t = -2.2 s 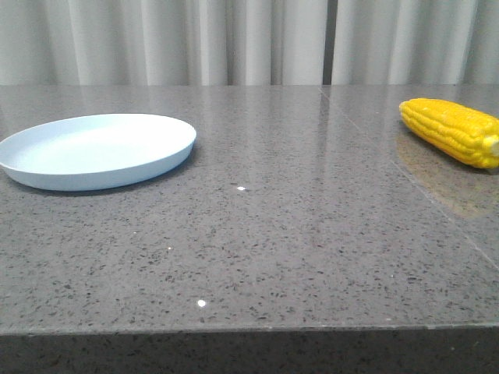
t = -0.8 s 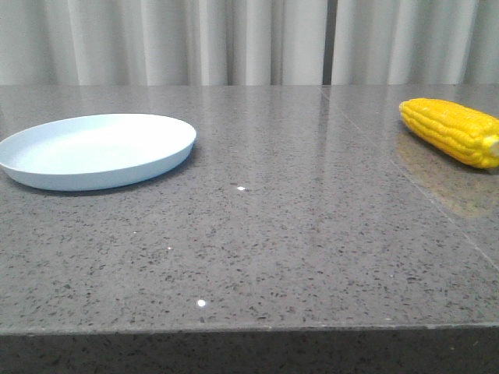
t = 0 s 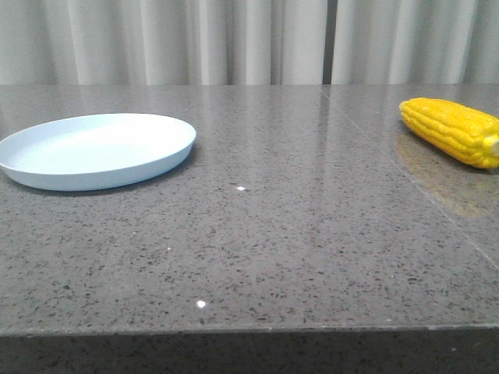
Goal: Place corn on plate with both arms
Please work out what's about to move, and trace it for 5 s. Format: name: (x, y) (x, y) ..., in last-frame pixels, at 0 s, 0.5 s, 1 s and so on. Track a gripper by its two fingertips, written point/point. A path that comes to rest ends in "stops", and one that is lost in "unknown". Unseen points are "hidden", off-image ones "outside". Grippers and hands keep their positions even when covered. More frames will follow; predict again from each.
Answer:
light blue plate: (97, 151) (97, 151) (97, 151) (97, 151) (97, 151) (109, 141) (175, 113) (226, 123) (242, 155) stops
robot's left gripper: outside outside outside outside outside/(40, 141) (21, 138)/(27, 139) (85, 56)/(86, 55) (160, 125)/(161, 124) (93, 39)/(132, 32) outside outside

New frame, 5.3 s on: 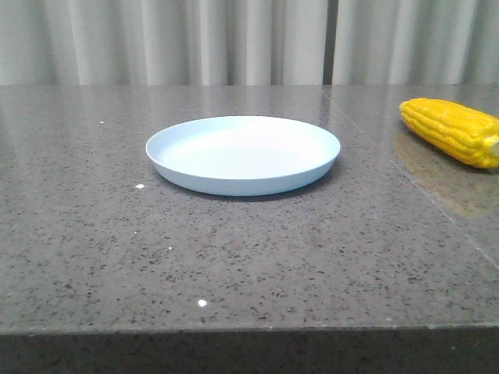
yellow corn cob: (454, 132) (454, 132) (455, 132) (451, 125) (440, 26) (280, 89) (251, 141) stops
robot's right gripper: outside outside (445, 69)/outside (424, 120)/(458, 126) (406, 12)/(444, 21) (254, 68)/(296, 74) (227, 123)/(275, 129) (332, 40)/(363, 45) (491, 11)/(491, 11) outside outside

